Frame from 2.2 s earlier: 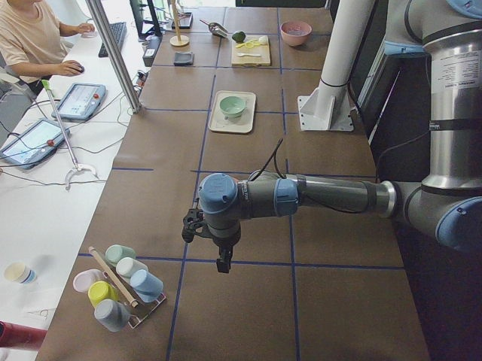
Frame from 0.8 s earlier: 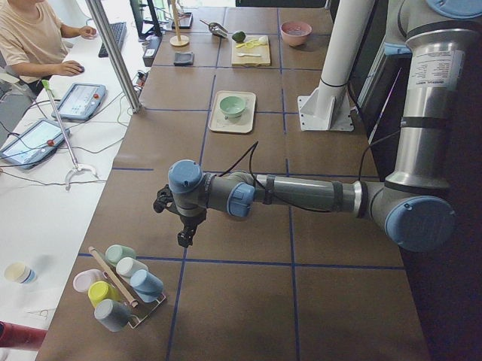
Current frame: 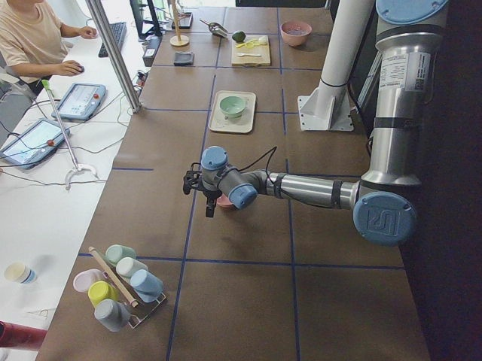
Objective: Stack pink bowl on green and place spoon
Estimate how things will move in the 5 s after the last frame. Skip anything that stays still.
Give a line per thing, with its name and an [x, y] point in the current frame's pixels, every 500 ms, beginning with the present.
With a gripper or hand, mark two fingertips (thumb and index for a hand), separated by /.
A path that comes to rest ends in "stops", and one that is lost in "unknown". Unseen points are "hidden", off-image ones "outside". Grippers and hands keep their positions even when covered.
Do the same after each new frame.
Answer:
small pink bowl: [228, 199] [223, 185] [219, 171] [216, 155] [221, 131] [226, 106] [229, 100] [231, 103] stops
hand on the right: [92, 33]/[97, 32] [93, 36]/[99, 35] [95, 38]/[100, 38] [97, 39]/[103, 38] [104, 31]/[111, 31] [111, 24]/[119, 24] stops
robot's left gripper: [211, 215]/[214, 196] [220, 214]/[222, 199] [226, 195]/[226, 195] [215, 161]/[215, 160] [220, 122]/[220, 122] [231, 107]/[231, 107] [233, 109]/[233, 109] [233, 110]/[233, 110] [233, 112]/[233, 111] [232, 112]/[231, 108] [223, 121]/[223, 107]

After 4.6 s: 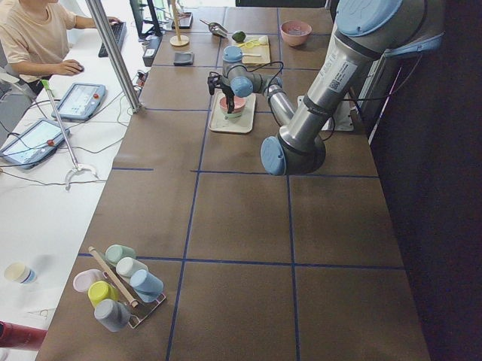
hand on the right: [114, 23]/[120, 22] [114, 23]/[122, 22] [114, 23]/[122, 22] [108, 19]/[115, 18] [78, 2]/[81, 0] [91, 8]/[95, 6] [104, 14]/[108, 12] [111, 18]/[116, 16] [113, 20]/[120, 19] [115, 22]/[123, 21] [115, 23]/[124, 22]
robot's left gripper: [230, 113]/[229, 106] [219, 129]/[222, 114] [202, 176]/[211, 158] [207, 241]/[217, 216] [219, 267]/[226, 238] stops
robot's right gripper: [241, 3]/outside [239, 4]/outside [234, 13]/[234, 7] [232, 28]/[233, 22] [242, 44]/[242, 37] [248, 54]/[250, 47] [250, 56]/[250, 50] [249, 57]/[250, 52] stops

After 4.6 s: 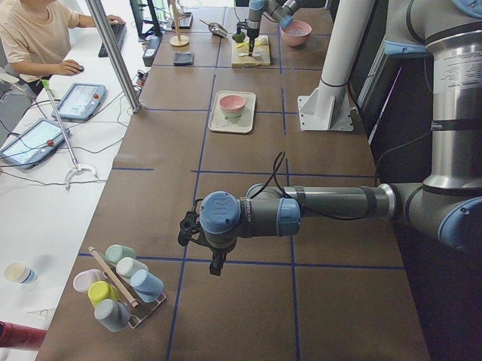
white spoon: [249, 55] [249, 55] [249, 55] [250, 54] [248, 58] [244, 66] [241, 74] [240, 83] [238, 93] [237, 102] [238, 101]
hand on the right: [115, 23]/[124, 22] [115, 23]/[124, 22] [115, 23]/[124, 22] [115, 23]/[124, 23] outside outside outside outside outside [69, 8]/[65, 4] [74, 22]/[68, 22]
robot's right gripper: [250, 57]/[250, 54] [250, 57]/[250, 54] [251, 57]/[251, 55] [251, 57]/[251, 55] [249, 55]/[249, 54] [244, 63]/[243, 62] [246, 77]/[245, 75] [242, 94]/[241, 92] [242, 101]/[240, 99] [246, 103]/[240, 95] [229, 84]/[224, 74]

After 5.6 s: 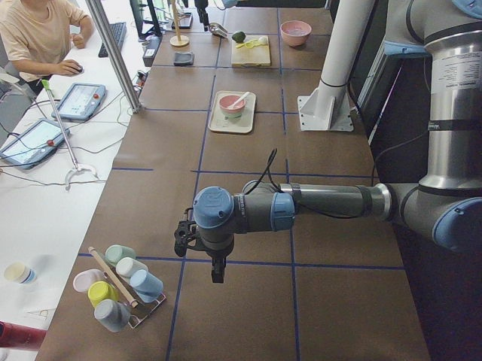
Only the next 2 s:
robot's left gripper: [220, 276]/[223, 246] [217, 265]/[220, 237] [218, 266]/[222, 238] [222, 269]/[225, 241] [226, 270]/[228, 242]
robot's right gripper: [206, 32]/[202, 24] [221, 10]/[218, 3] [238, 7]/[236, 0] stops

